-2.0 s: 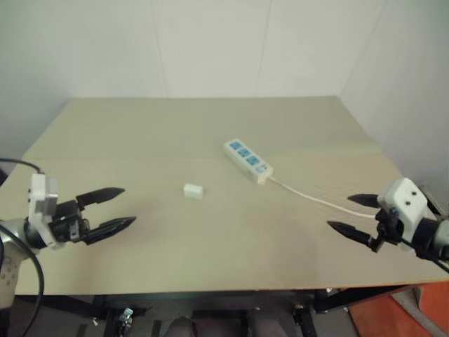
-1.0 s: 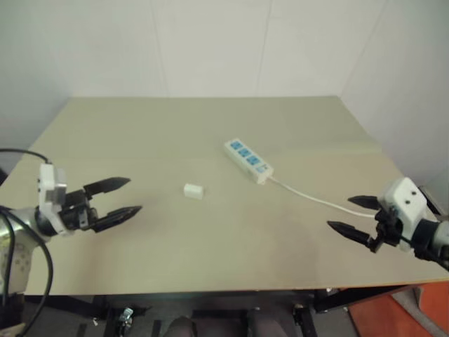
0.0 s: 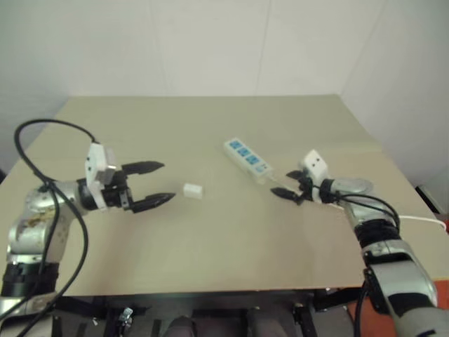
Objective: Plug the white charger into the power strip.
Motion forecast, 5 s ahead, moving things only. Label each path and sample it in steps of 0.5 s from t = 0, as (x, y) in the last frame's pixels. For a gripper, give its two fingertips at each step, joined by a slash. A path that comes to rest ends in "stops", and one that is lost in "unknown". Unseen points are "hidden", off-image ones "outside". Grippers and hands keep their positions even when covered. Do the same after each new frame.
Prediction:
white power strip with blue sockets: (248, 161) (245, 161) (245, 168) (255, 183) (257, 186) (257, 186) (256, 186) (255, 187) (254, 190) (262, 203) (258, 223)
left gripper: (165, 164)/(176, 194) (169, 171)/(180, 200) (169, 171)/(180, 201) (171, 172)/(181, 201) (170, 173)/(180, 202) (171, 173)/(180, 202) (171, 173)/(180, 203) (170, 173)/(180, 203) (170, 173)/(180, 203) (168, 154)/(177, 183) (174, 152)/(172, 182)
right gripper: (286, 175)/(270, 190) (274, 182)/(269, 186) (274, 190)/(272, 192) (291, 199)/(284, 207) (300, 180)/(280, 194) (289, 190)/(268, 201) (283, 191)/(261, 201) (279, 192)/(257, 201) (277, 194)/(256, 205) (290, 201)/(274, 221) (287, 218)/(276, 242)

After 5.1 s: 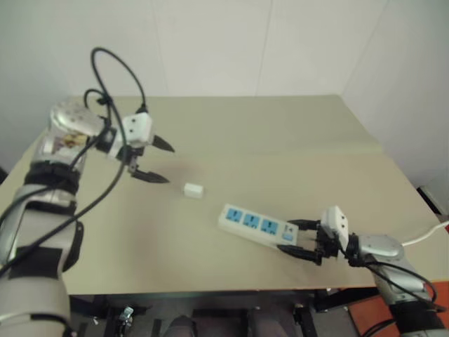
white power strip with blue sockets: (257, 227) (242, 238) (227, 237) (222, 236) (221, 235) (220, 234) (219, 235) (215, 235) (209, 234) stops
white charger: (193, 191) (193, 191) (193, 191) (193, 191) (192, 191) (197, 190) (212, 177) (222, 188) (225, 219) (223, 223) (222, 227)
left gripper: (175, 152)/(170, 182) (189, 167)/(175, 191) (196, 175)/(185, 195) (196, 181)/(187, 199) (194, 186)/(190, 201) (200, 185)/(198, 197) (214, 167)/(216, 178) (223, 175)/(227, 187) (227, 206)/(230, 219) (224, 210)/(227, 224) (224, 215)/(226, 227)
right gripper: (287, 222)/(276, 246) (269, 225)/(264, 253) (255, 225)/(250, 253) (250, 224)/(244, 252) (248, 224)/(242, 251) (248, 224)/(241, 251) (247, 223)/(241, 251) (242, 222)/(238, 249) (236, 220)/(232, 247) stops

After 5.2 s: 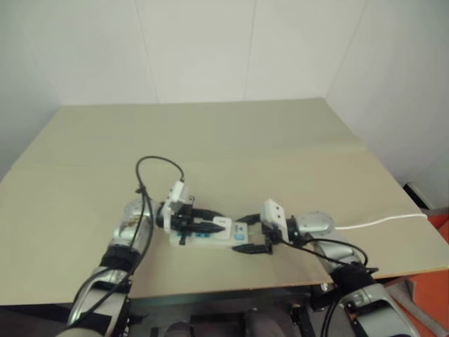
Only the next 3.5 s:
left gripper: (224, 216)/(226, 229) (224, 215)/(224, 234) (223, 214)/(222, 240) (219, 208)/(218, 239) (194, 179)/(195, 210) (162, 172)/(167, 204) (153, 190)/(158, 223) (153, 190)/(159, 223)
right gripper: (236, 220)/(232, 248) (235, 221)/(231, 248) (235, 222)/(231, 249) (234, 223)/(230, 250) (238, 223)/(235, 251) (267, 219)/(265, 250) (299, 214)/(296, 247) (299, 215)/(296, 248)

